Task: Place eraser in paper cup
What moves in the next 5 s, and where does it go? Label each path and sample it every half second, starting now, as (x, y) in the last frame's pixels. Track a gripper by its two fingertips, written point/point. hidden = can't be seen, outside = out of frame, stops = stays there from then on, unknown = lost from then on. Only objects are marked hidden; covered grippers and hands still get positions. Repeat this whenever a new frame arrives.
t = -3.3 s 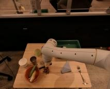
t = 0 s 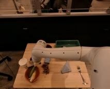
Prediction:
wooden eraser with black felt: (33, 64) (32, 63) (31, 64) (29, 63) (26, 62) (23, 62) (21, 61) (19, 61) (18, 61) (19, 61) (20, 61)
robot's right gripper: (33, 63)/(33, 62) (32, 63)/(32, 62) (31, 63)/(30, 62) (30, 62)/(29, 60) (26, 62)/(25, 61) (23, 61)/(21, 61) (21, 61)/(20, 60) (18, 61)/(17, 61) (18, 61)/(17, 60) (20, 60)/(18, 60) (21, 60)/(20, 60)

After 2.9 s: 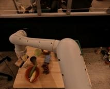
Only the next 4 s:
wooden eraser with black felt: (22, 61) (19, 61) (18, 61) (19, 61) (20, 61) (21, 61) (21, 61) stops
robot's right gripper: (21, 61)/(20, 60) (19, 61)/(18, 61) (18, 61)/(17, 60) (19, 60)/(18, 60) (20, 60)/(19, 60) (21, 60)/(20, 60) (24, 62)/(18, 59) (26, 62)/(16, 58) (26, 62)/(15, 58)

